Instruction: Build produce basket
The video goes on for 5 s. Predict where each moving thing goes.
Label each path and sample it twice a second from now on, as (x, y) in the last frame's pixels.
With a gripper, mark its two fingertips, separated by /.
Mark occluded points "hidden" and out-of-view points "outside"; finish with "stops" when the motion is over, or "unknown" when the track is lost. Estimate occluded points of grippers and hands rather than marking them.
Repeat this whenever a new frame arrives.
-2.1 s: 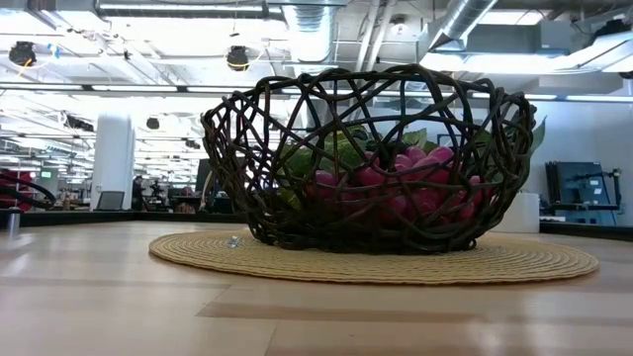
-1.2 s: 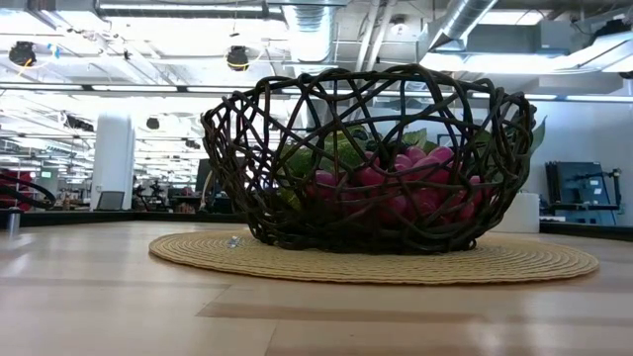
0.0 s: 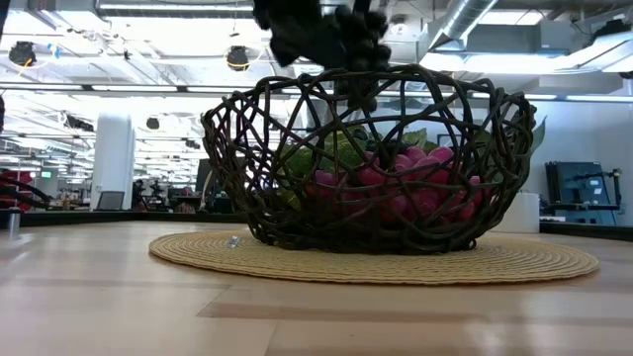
black grape bunch: (360, 54) (328, 76) (294, 107) (294, 114) (294, 121) (287, 160) (282, 191) stops
robot's left gripper: (338, 65)/(338, 64) (310, 89)/(310, 89) (270, 115)/(270, 115) (241, 134)/(241, 134) (255, 128)/(251, 115) (267, 118)/(262, 92) outside outside outside outside outside

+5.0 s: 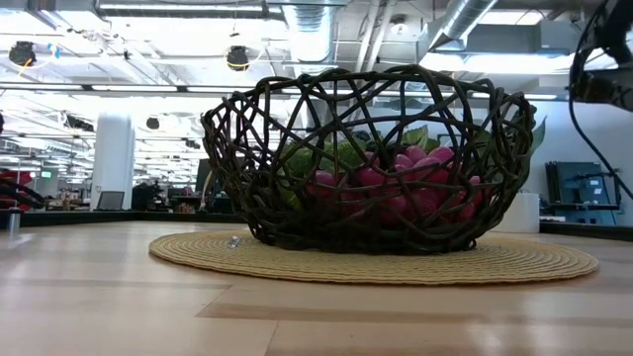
robot's left gripper: outside outside outside outside outside outside (202, 4)/(202, 4) (176, 65)/(176, 65) (175, 91)/(175, 91) (172, 117)/(172, 117) (173, 118)/(173, 118)
robot's right gripper: outside outside outside (542, 13)/(542, 13) outside outside outside (467, 47)/(467, 47) (513, 39)/(513, 39) (491, 85)/(491, 85) (488, 129)/(488, 129)

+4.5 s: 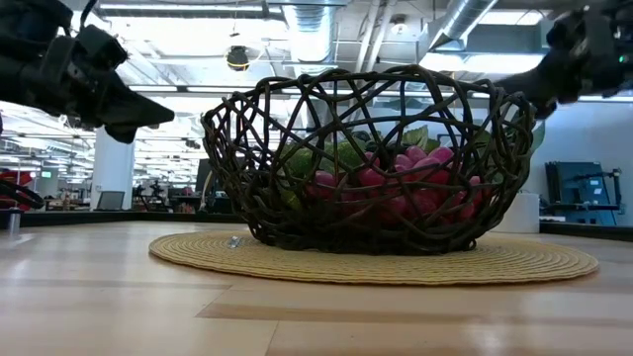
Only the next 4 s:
robot's right gripper: (491, 85)/(491, 85) (488, 129)/(488, 129) stops

